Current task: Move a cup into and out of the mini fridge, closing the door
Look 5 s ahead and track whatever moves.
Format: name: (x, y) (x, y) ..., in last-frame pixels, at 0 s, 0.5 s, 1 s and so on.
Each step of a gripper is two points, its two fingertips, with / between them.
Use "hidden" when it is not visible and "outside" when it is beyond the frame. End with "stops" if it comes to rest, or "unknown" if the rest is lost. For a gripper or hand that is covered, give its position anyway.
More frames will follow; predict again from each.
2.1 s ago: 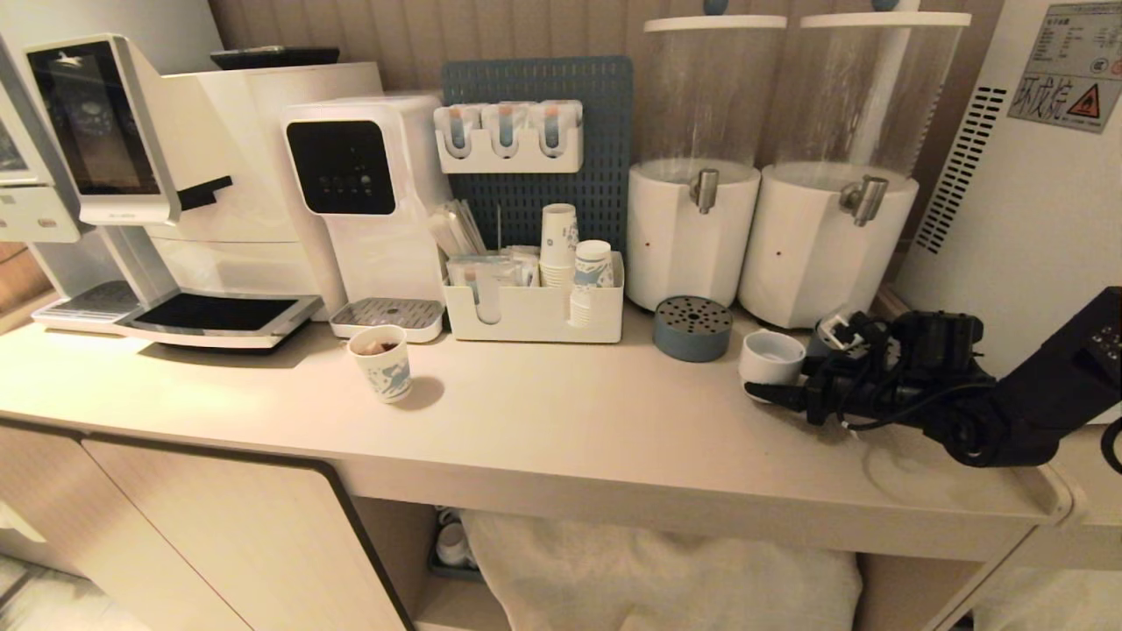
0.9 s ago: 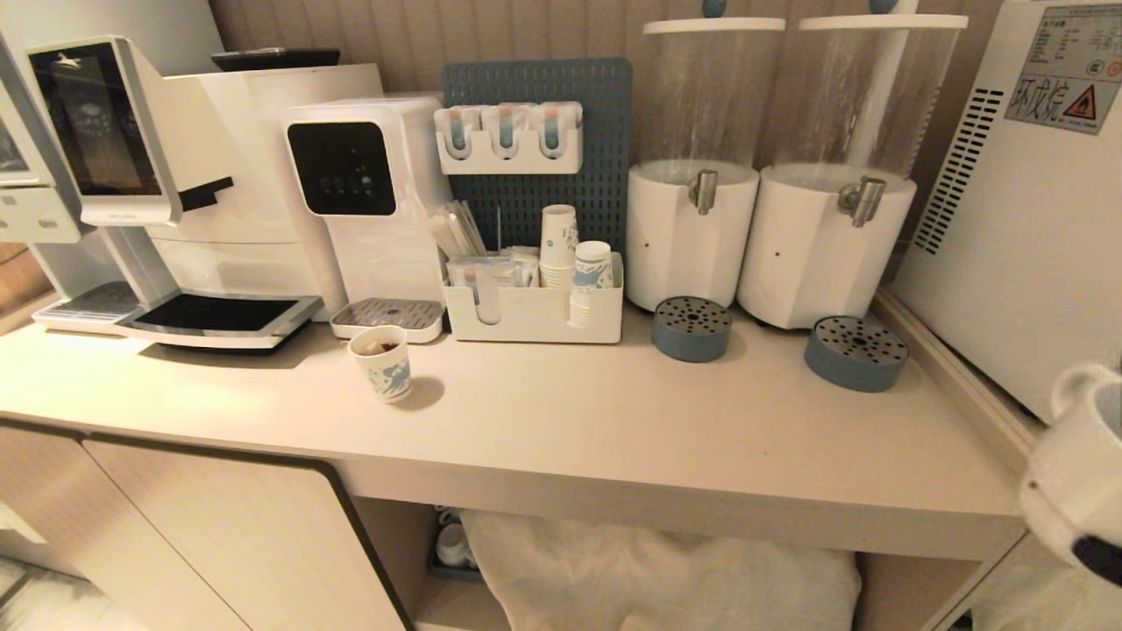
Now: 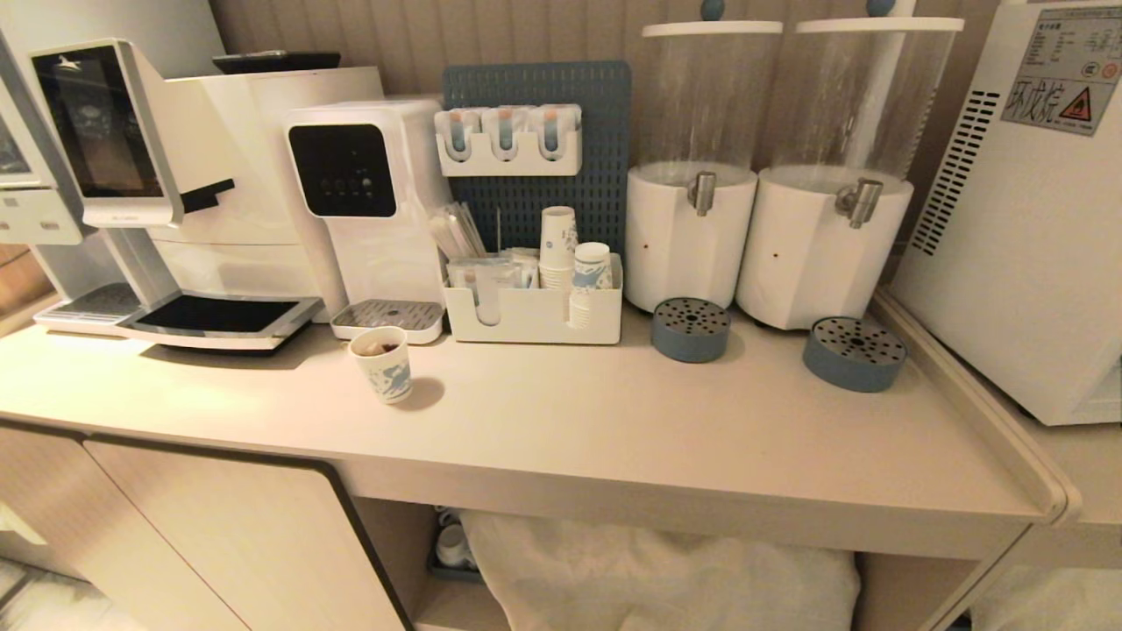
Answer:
robot's right gripper: outside outside outside outside outside outside outside outside outside outside (1040, 373)/(1120, 365)

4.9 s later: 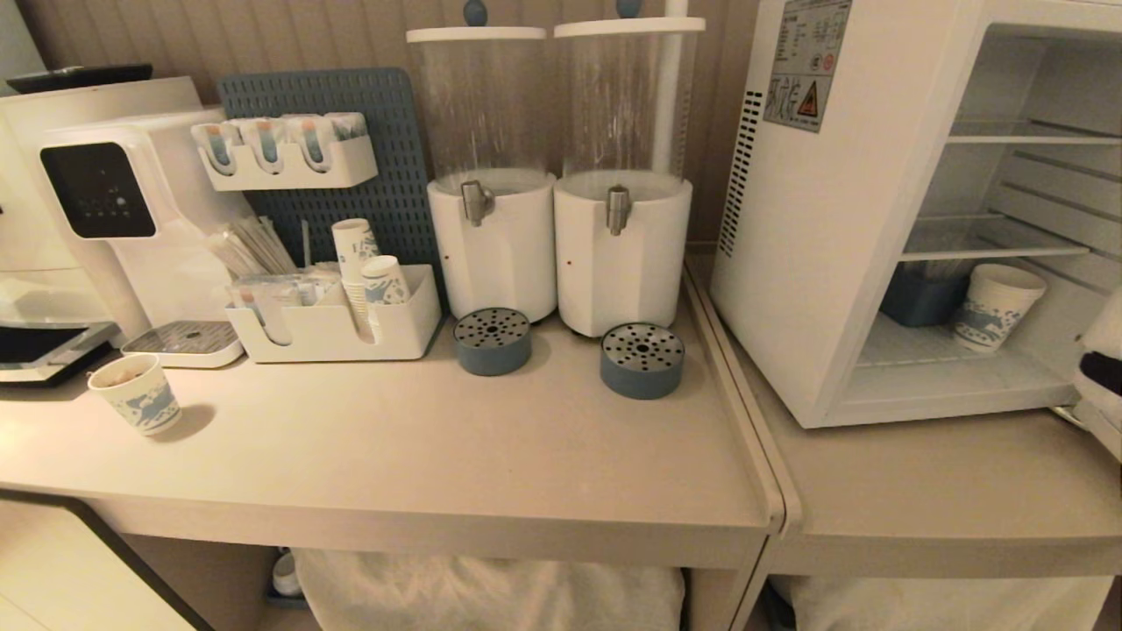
white ceramic mug: (1110, 359) (1029, 353) (970, 346) (933, 338) (905, 331) (895, 326) (884, 320) (875, 315) stops
robot's right gripper: (1068, 381)/outside (943, 382)/(1004, 368) (915, 367)/(973, 359) (882, 363)/(934, 357) (859, 359)/(908, 356) (844, 360)/(891, 356) (830, 360)/(876, 357) (818, 362)/(864, 358) (815, 367)/(853, 364) (814, 368)/(856, 365) (812, 379)/(868, 375)

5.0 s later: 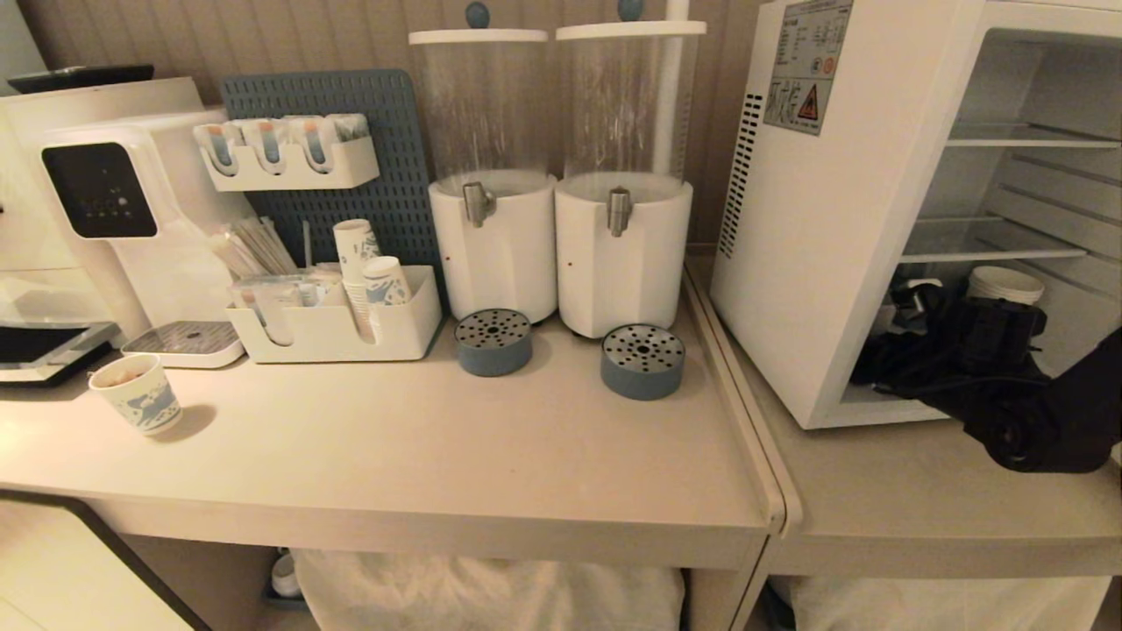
white ceramic mug: (873, 314) (873, 314) (873, 314) (873, 314) (873, 314) (873, 314) (858, 303) (834, 286) (811, 269) (787, 263) (715, 263)
mini fridge door with glass window: (1106, 403) hidden (1106, 403) (1106, 403) (1106, 403) (1106, 403) (1101, 379) (1093, 343) (1085, 308) (1069, 293) (1025, 280)
robot's right gripper: (812, 379)/(868, 375) (849, 408)/(908, 401) (933, 428)/(987, 419) (1086, 507)/(1088, 506) outside outside outside stops

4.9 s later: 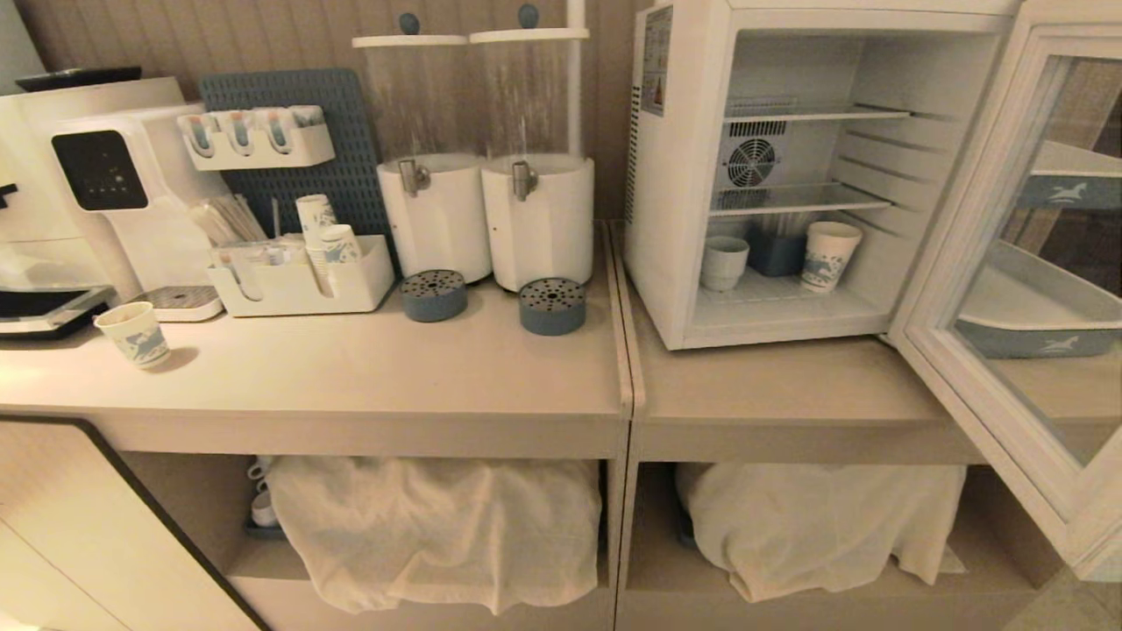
white ceramic mug: (724, 263) (653, 265) (582, 266) (562, 268) stops
mini fridge door with glass window: (1033, 280) (975, 280) (917, 280) (892, 282) (891, 282) (891, 282) (891, 282) (889, 282) (872, 281) (828, 269) (690, 228)
robot's right gripper: outside outside outside outside outside outside outside (1089, 296)/(1088, 296) (980, 306)/(978, 306) (865, 273)/(864, 273) (729, 187)/(730, 189)

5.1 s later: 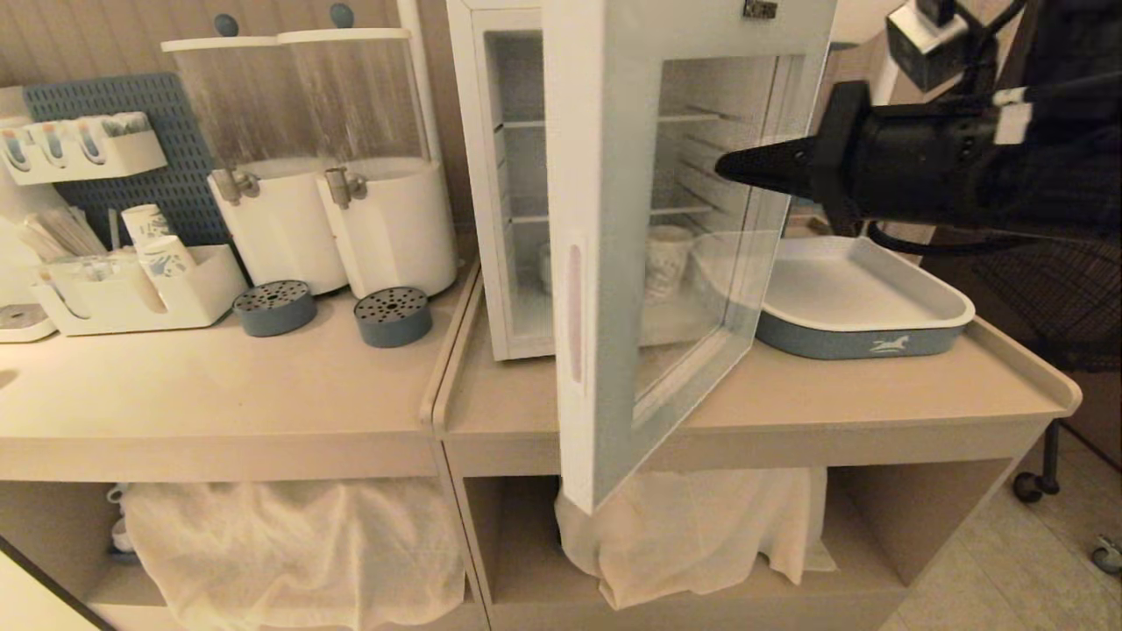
white ceramic mug: (561, 268) (561, 268) (561, 268) (561, 268) (561, 268) (561, 268) (561, 268) (561, 268) (561, 276) (559, 290) (559, 291)
mini fridge door with glass window: (671, 223) (644, 200) (634, 191) (633, 189) (633, 189) (633, 189) (633, 189) (633, 189) (635, 194) (641, 203) (642, 203)
robot's right gripper: (716, 192)/(717, 193) (673, 243)/(674, 243) (666, 256)/(667, 256) (742, 264)/(744, 264) outside outside outside outside stops

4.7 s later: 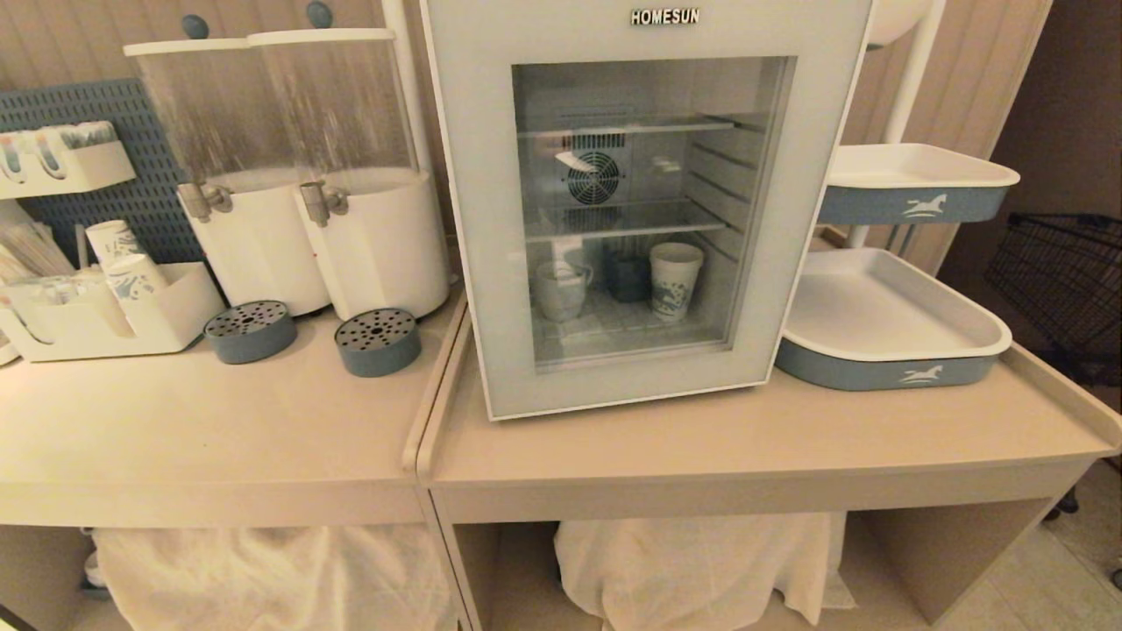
robot's left gripper: outside outside outside (208, 256)/(211, 256) (285, 288)/(286, 297) (364, 286)/(368, 332) (382, 288)/(405, 331) (378, 277)/(408, 308) (394, 275)/(422, 295) (424, 274)/(448, 298) (443, 271)/(469, 303)

